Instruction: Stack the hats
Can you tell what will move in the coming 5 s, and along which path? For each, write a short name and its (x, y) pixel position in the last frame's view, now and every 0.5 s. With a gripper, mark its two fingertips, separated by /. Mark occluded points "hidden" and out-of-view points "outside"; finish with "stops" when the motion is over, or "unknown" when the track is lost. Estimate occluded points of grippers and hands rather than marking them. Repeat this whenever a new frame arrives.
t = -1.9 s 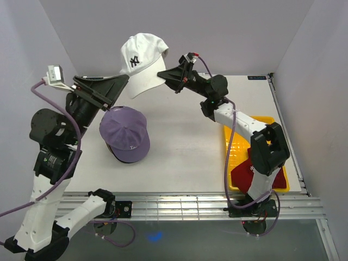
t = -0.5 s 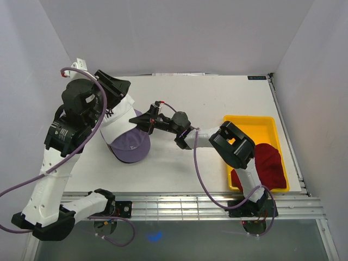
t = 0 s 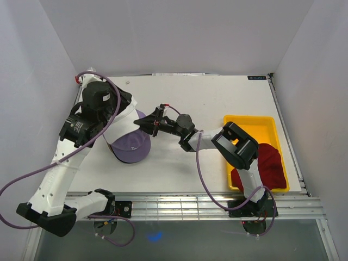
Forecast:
white NY cap: (117, 117) (118, 116) (118, 116) (118, 115) (118, 115) (118, 115) (118, 115) (117, 114) (115, 112) (111, 108) (108, 100)
robot's left gripper: (124, 99)/(129, 94) (124, 106)/(125, 105) (124, 106)/(125, 105) (116, 75)/(123, 69) (105, 88)/(113, 83) (99, 109)/(104, 107) (107, 113)/(113, 112) (108, 115)/(114, 114) stops
robot's right gripper: (134, 121)/(134, 123) (138, 119)/(137, 123) (152, 114)/(150, 118) (133, 116)/(137, 122) (122, 131)/(129, 138) (111, 130)/(119, 136) (108, 123)/(115, 129) (111, 125)/(116, 130) (113, 127)/(113, 128) (111, 124)/(111, 124) (108, 117)/(108, 118)

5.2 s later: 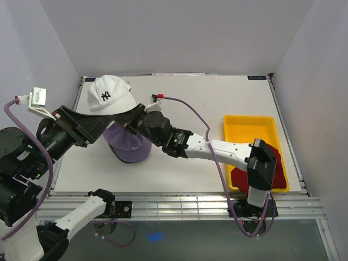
white NY cap: (110, 99) (116, 102) (122, 109) (125, 117) (125, 121) (122, 115) (118, 110) (121, 114) (126, 120) (128, 125) (129, 130)
robot's left gripper: (107, 115)/(112, 114) (104, 114)/(109, 113) (103, 113)/(109, 112) (107, 114)/(113, 111) (115, 114)/(122, 112) (114, 109)/(122, 106) (111, 108)/(119, 106) (113, 109)/(121, 107) (115, 111)/(123, 109) (117, 112)/(125, 110) (124, 112)/(132, 109)
robot's right gripper: (113, 116)/(113, 116) (121, 119)/(121, 119) (129, 127)/(129, 128) (133, 138)/(133, 138) (135, 143)/(135, 143) (129, 132)/(129, 132) (126, 128)/(126, 128) (129, 132)/(129, 132) (135, 139)/(135, 139) (138, 144)/(138, 144) (143, 151)/(143, 151)

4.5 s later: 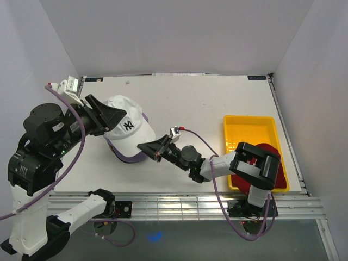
white NY cap: (128, 126) (129, 130) (129, 132) (129, 134) stops
robot's left gripper: (117, 112)/(125, 110) (124, 112)/(133, 109) (124, 112)/(132, 107) (120, 105)/(129, 100) (116, 105)/(124, 100) (107, 109)/(114, 105) (107, 114)/(109, 113) (108, 115)/(108, 115) stops
robot's right gripper: (138, 145)/(138, 145) (143, 151)/(143, 151) (144, 154)/(144, 154) (144, 156)/(144, 156) (141, 156)/(142, 157) stops

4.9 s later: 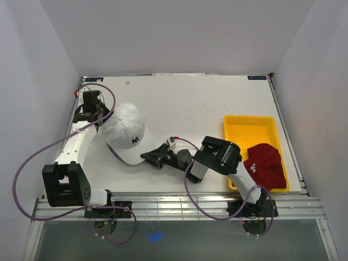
red LA cap: (261, 169) (261, 169) (261, 169) (261, 169) (261, 169) (261, 169) (261, 169) (261, 169) (261, 169) (261, 169) (258, 143)
robot's left gripper: (107, 116)/(107, 116) (108, 116)/(108, 116) (107, 117)/(107, 117) (98, 121)/(106, 116) (92, 108)/(102, 102) (93, 92)/(105, 83) (136, 87)/(150, 82) (149, 106)/(162, 103) (150, 110)/(163, 108) (149, 106)/(162, 105) (148, 106)/(162, 105)
robot's right gripper: (141, 156)/(141, 157) (142, 157)/(142, 159) (144, 162)/(146, 165) (148, 161)/(151, 164) (154, 158)/(158, 161) (168, 143)/(175, 146) (224, 120)/(234, 128) (250, 139)/(266, 151) (258, 151)/(273, 163) (259, 155)/(268, 163) (265, 136)/(265, 136)

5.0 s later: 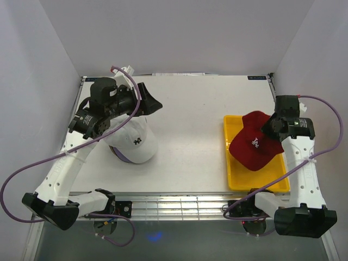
red LA cap: (258, 141) (215, 116) (162, 99) (128, 104) (121, 116) (122, 124) (125, 128) stops
robot's left gripper: (148, 106)/(162, 105) (145, 103)/(159, 101) (106, 77)/(121, 71) (89, 72)/(105, 65) (94, 74)/(111, 67) (100, 76)/(117, 69) (112, 82)/(130, 75) (99, 82)/(110, 75) (104, 95)/(111, 90) (103, 109)/(107, 106) (103, 104)/(103, 104)
robot's right gripper: (266, 133)/(266, 133) (236, 103)/(236, 103) (168, 81)/(168, 81) (131, 94)/(131, 94) (124, 106)/(124, 106) (124, 113)/(124, 113) (127, 120)/(127, 120) (128, 124)/(129, 123) stops

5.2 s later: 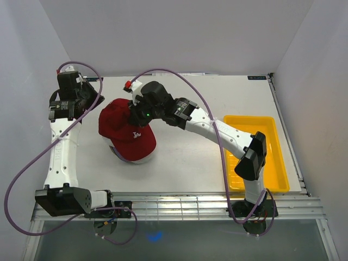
robot's left gripper: (103, 98)/(103, 98) (104, 102)/(114, 94) (107, 109)/(117, 101) (111, 109)/(112, 108) (111, 107)/(111, 107) (112, 106)/(112, 106) (112, 105)/(112, 105) (112, 106)/(113, 106) (112, 107)/(113, 106) (113, 108)/(113, 108) (109, 110)/(114, 106)
robot's right gripper: (129, 121)/(129, 121) (127, 121)/(128, 121) (130, 126)/(130, 126) (127, 128)/(133, 122) (134, 132)/(146, 124) (158, 149)/(166, 150) (152, 148)/(155, 153) (148, 151)/(151, 157) (141, 150)/(144, 156) (142, 152)/(142, 154) (146, 154)/(146, 155)

